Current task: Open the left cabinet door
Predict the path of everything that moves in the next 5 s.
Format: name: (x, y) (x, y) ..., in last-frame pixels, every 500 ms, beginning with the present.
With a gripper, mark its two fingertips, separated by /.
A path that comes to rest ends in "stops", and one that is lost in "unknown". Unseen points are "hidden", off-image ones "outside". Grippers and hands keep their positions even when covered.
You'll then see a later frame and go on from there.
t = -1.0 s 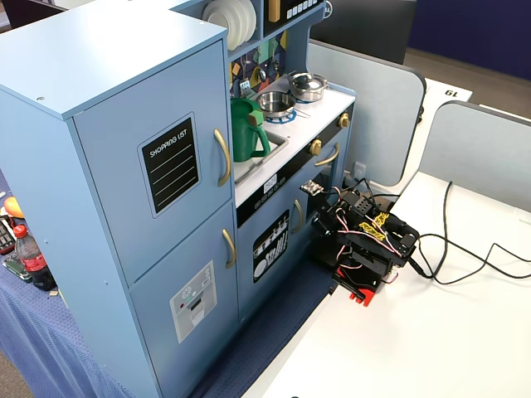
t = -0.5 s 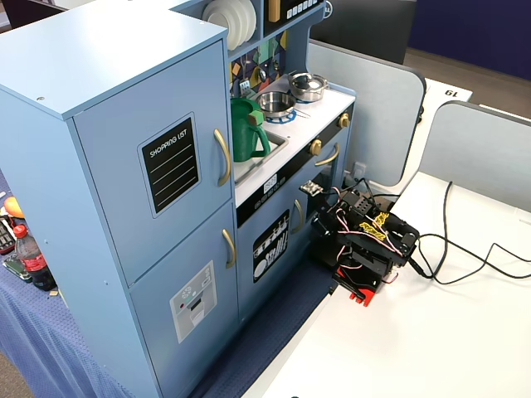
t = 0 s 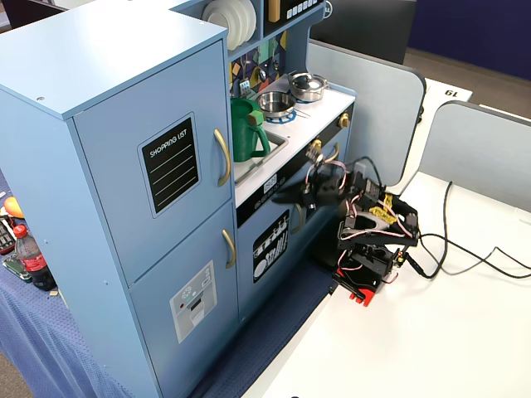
blue cabinet door with shopping list: (163, 158) (163, 158) (163, 158) (166, 159) (178, 165) (179, 166) (185, 176) (194, 193) (197, 200) stops
gripper: (276, 194)/(275, 196) (252, 159)/(251, 166) (239, 158)/(238, 165) (224, 171)/(224, 179) (247, 171)/(250, 179) (272, 151)/(272, 152) (236, 168)/(236, 168) (246, 191)/(246, 191) (288, 200)/(288, 200) (316, 232)/(316, 232) (320, 237)/(320, 237)

